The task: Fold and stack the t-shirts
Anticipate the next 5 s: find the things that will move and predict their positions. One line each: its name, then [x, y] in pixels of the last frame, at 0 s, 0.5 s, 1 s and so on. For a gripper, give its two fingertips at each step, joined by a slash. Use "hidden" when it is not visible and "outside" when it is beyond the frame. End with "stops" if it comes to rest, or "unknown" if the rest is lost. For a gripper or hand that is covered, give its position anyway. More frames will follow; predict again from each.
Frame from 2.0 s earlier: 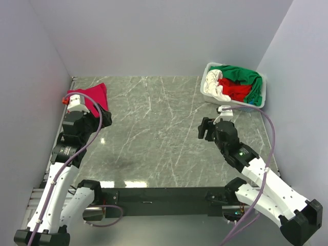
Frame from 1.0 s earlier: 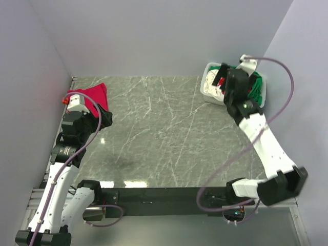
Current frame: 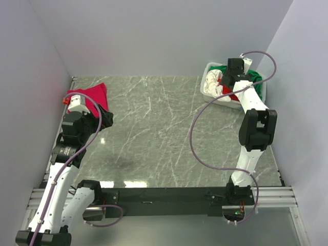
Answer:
red t-shirt: [235, 90] [234, 89] [235, 89] [235, 87] [241, 75] [245, 64] [245, 81] [210, 131] [180, 160] [177, 163] [177, 163]
robot's left gripper: [95, 119]/[111, 114] [95, 119]/[112, 114] [95, 119]/[112, 114] [95, 119]/[111, 114] [95, 119]/[111, 114] [95, 120]/[111, 114] [94, 119]/[111, 114] [94, 119]/[110, 113] [115, 118]/[131, 115] [138, 145]/[152, 143] [146, 148]/[153, 146]
robot's right gripper: [227, 84]/[239, 89] [229, 92]/[230, 92] [235, 83]/[237, 84] [237, 79]/[237, 79] [255, 48]/[255, 48] [271, 15]/[271, 15] outside [235, 40]/[235, 40] [164, 96]/[174, 95] [180, 128]/[193, 128] [183, 136]/[195, 136]

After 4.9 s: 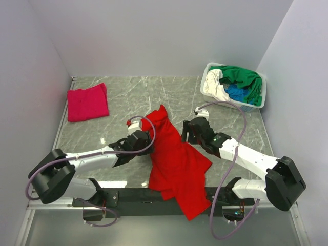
red t-shirt: [177, 163] [176, 161] [161, 142] [159, 138] [159, 138] [159, 138] [159, 138] [158, 138] [156, 138] [154, 138] [152, 137]
robot's left gripper: [145, 148]/[154, 146] [152, 132]/[152, 132] [135, 99]/[141, 96] [136, 140]/[150, 134] [140, 155]/[149, 150] [145, 161]/[151, 158] [148, 159]/[148, 159] [149, 139]/[149, 139] [130, 119]/[130, 119] [127, 119]/[127, 119] [119, 113]/[119, 113]
robot's right gripper: [183, 135]/[195, 136] [184, 136]/[196, 136] [184, 138]/[196, 138] [184, 137]/[196, 138] [185, 142]/[197, 142] [185, 142]/[197, 143] [185, 147]/[196, 147] [178, 160]/[188, 159] [175, 162]/[186, 161] [168, 165]/[178, 165] [182, 157]/[182, 157]

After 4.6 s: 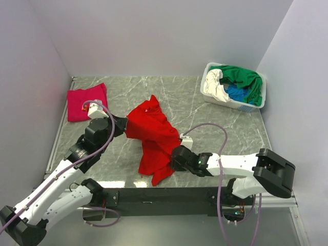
red t-shirt: [154, 138] [151, 137] [148, 136] [146, 135] [146, 135] [146, 135] [149, 134] [154, 128] [142, 105] [148, 122] [155, 139]
robot's left gripper: [126, 119]/[126, 119] [114, 108]/[114, 108] [103, 107]/[103, 107] [93, 113]/[93, 113] [94, 114]/[94, 114] [92, 115]/[92, 115] [92, 115]/[92, 115] [98, 100]/[98, 100] [65, 67]/[65, 67] [53, 82]/[53, 82] [102, 54]/[102, 54]
robot's right gripper: [171, 164]/[175, 164] [188, 143]/[188, 143] [187, 130]/[187, 130] [184, 148]/[197, 148] [182, 153]/[190, 152] [186, 154]/[187, 154] [196, 152]/[196, 152] [207, 110]/[207, 110] [237, 79]/[237, 79] [255, 101]/[255, 101] [229, 87]/[229, 87]

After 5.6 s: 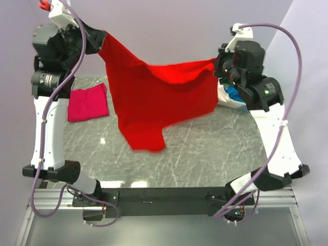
red t-shirt: [154, 94] [169, 92] [153, 144] [157, 159] [159, 151] [158, 149] [158, 149] [158, 149] [158, 146] [159, 139] [159, 138]
robot's left gripper: [105, 32]/[105, 32] [86, 57]/[86, 57] [55, 90]/[55, 90] [117, 53]/[117, 53] [136, 88]/[136, 88] [130, 77]/[134, 71] [125, 72]/[134, 64] [132, 120]/[143, 113] [137, 120]/[147, 113] [140, 112]/[150, 105] [132, 110]/[144, 104]
robot's right gripper: [215, 61]/[215, 61] [245, 79]/[245, 79] [279, 105]/[279, 105] [224, 94]/[224, 94] [203, 108]/[203, 108] [203, 101]/[205, 101] [203, 95]/[216, 98] [196, 127]/[208, 129] [191, 130]/[202, 133] [191, 125]/[201, 128] [195, 125]/[205, 128]

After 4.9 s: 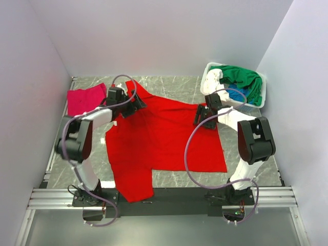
robot's left gripper: [135, 113]/[146, 106] [128, 126]/[140, 119] [128, 132]/[140, 126] [130, 139]/[142, 134] [124, 127]/[137, 121] [113, 122]/[126, 114] [115, 127]/[127, 120] [122, 122]/[122, 122] [102, 120]/[115, 113] [120, 117]/[134, 111] [132, 116]/[145, 110]
robot's right gripper: [194, 124]/[205, 127] [198, 128]/[208, 131] [190, 124]/[202, 126] [165, 139]/[176, 138] [162, 146]/[174, 144] [166, 147]/[177, 145] [167, 147]/[178, 146] [168, 149]/[180, 147] [168, 149]/[180, 147] [173, 141]/[186, 140] [184, 127]/[196, 128]

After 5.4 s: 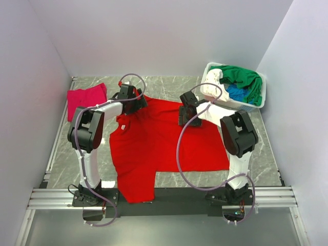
red t-shirt: [161, 140] [160, 133] [159, 129] [159, 129] [159, 129] [159, 127] [158, 125] stops
robot's left gripper: [134, 111]/[147, 106] [133, 105]/[146, 99] [132, 96]/[145, 90] [137, 117]/[151, 112] [134, 130]/[149, 126] [136, 126]/[150, 122] [132, 120]/[146, 116] [123, 149]/[139, 143] [118, 176]/[134, 167] [117, 178]/[129, 171] [118, 178]/[129, 172]
robot's right gripper: [183, 126]/[194, 126] [181, 118]/[192, 119] [180, 109]/[192, 110] [187, 128]/[199, 128] [185, 140]/[197, 141] [183, 139]/[195, 139] [182, 135]/[194, 135] [186, 132]/[198, 133] [190, 134]/[203, 135] stops

